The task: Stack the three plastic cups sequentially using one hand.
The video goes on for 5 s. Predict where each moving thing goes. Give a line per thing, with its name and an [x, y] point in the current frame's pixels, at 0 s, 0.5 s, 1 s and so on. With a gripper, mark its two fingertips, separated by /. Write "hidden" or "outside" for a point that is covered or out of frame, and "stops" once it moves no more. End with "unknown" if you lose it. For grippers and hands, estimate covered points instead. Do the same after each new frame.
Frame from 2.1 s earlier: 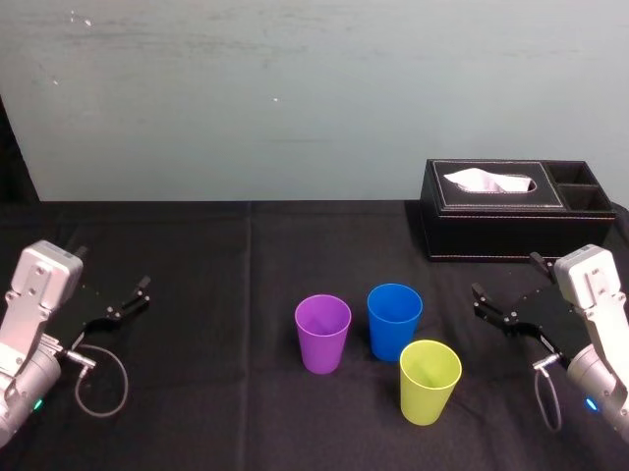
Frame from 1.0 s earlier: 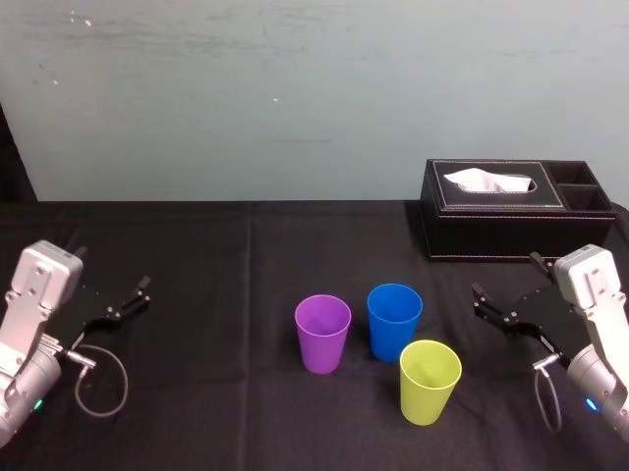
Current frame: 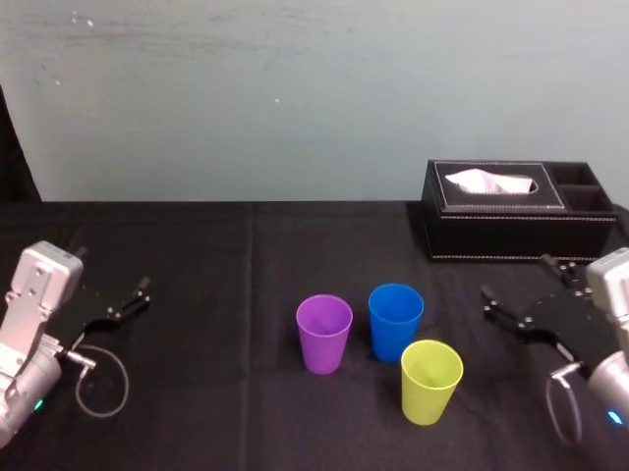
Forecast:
robot's right gripper: [487, 288]/[543, 261] [518, 370]/[574, 338] [461, 443]/[511, 402] [430, 424]/[480, 388] [416, 416]/[467, 386] [403, 408]/[454, 379] [394, 401]/[445, 372] [389, 395]/[441, 368] [389, 389]/[441, 363] [390, 387]/[439, 362] [395, 384]/[433, 365]

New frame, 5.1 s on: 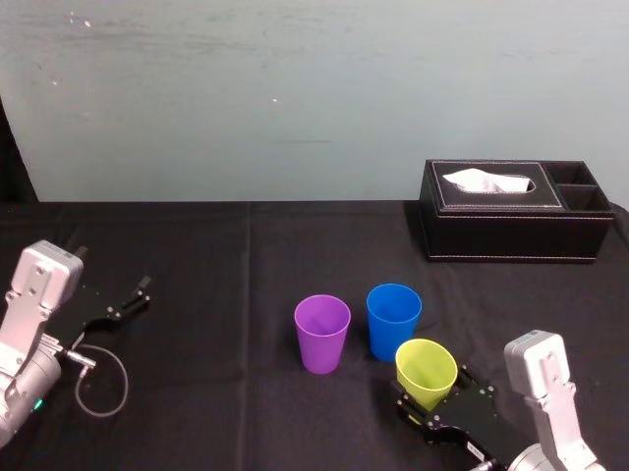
lime green plastic cup: [425, 379] [424, 336] [382, 289] [344, 272] [326, 271] [323, 277] [322, 281] [322, 285] [321, 295] [321, 310] [322, 326]
robot's right gripper: [396, 383]/[433, 364] [399, 344]/[436, 324] [350, 287]/[385, 263] [313, 270]/[347, 247] [299, 280]/[333, 258] [295, 284]/[329, 262] [296, 286]/[329, 265] [295, 291]/[328, 270] [295, 295]/[328, 274] [291, 298]/[334, 270] [290, 299]/[335, 270]

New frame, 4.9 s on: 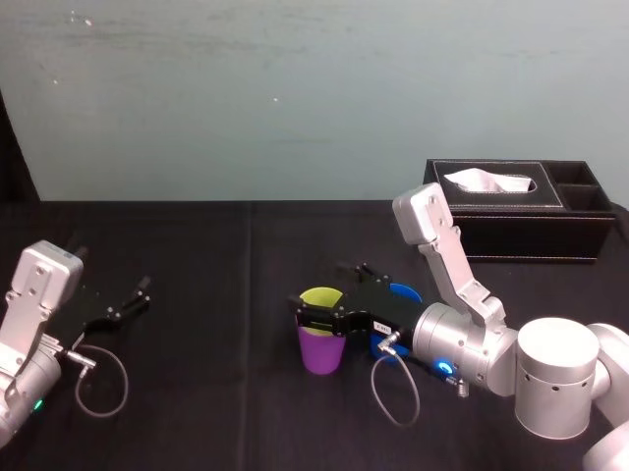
robot's right gripper: [290, 298]/[335, 270] [302, 284]/[348, 254] [368, 317]/[418, 285] [409, 356]/[460, 331] [398, 359]/[449, 336] [386, 348]/[436, 326] [382, 339]/[431, 318] [371, 331]/[421, 310] [368, 326]/[418, 305] [364, 324]/[415, 304] [363, 323]/[414, 304]

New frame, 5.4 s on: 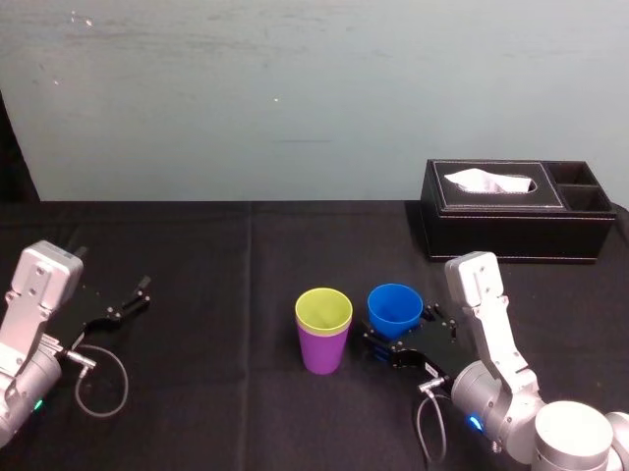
blue plastic cup: [394, 321] [395, 318] [395, 289] [375, 254] [352, 262] [334, 272] [326, 280] [322, 286] [320, 291] [321, 298] [322, 311]
robot's right gripper: [365, 322]/[411, 304] [370, 319]/[407, 304] [368, 291]/[405, 274] [347, 256]/[383, 236] [322, 262]/[358, 239] [305, 280]/[339, 255] [300, 285]/[333, 261] [294, 292]/[327, 268] [295, 298]/[327, 273] [294, 299]/[327, 275] [289, 304]/[334, 271]

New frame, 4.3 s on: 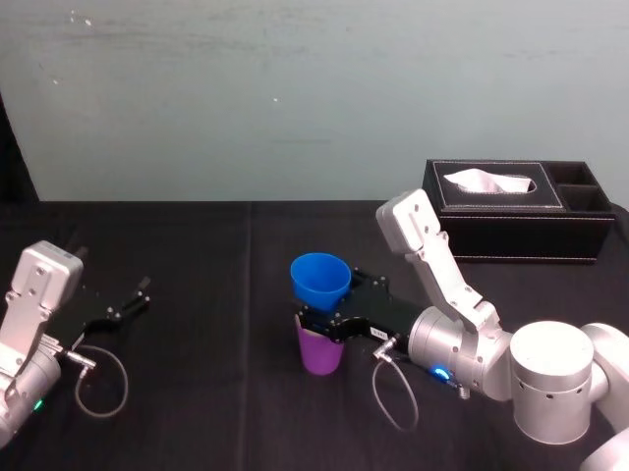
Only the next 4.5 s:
blue plastic cup: [320, 293] [321, 306] [322, 319] stops
robot's right gripper: [294, 300]/[327, 275] [292, 302]/[330, 273] [289, 302]/[335, 268] [330, 249]/[382, 226] [383, 282]/[436, 265] [388, 295]/[441, 279] stops

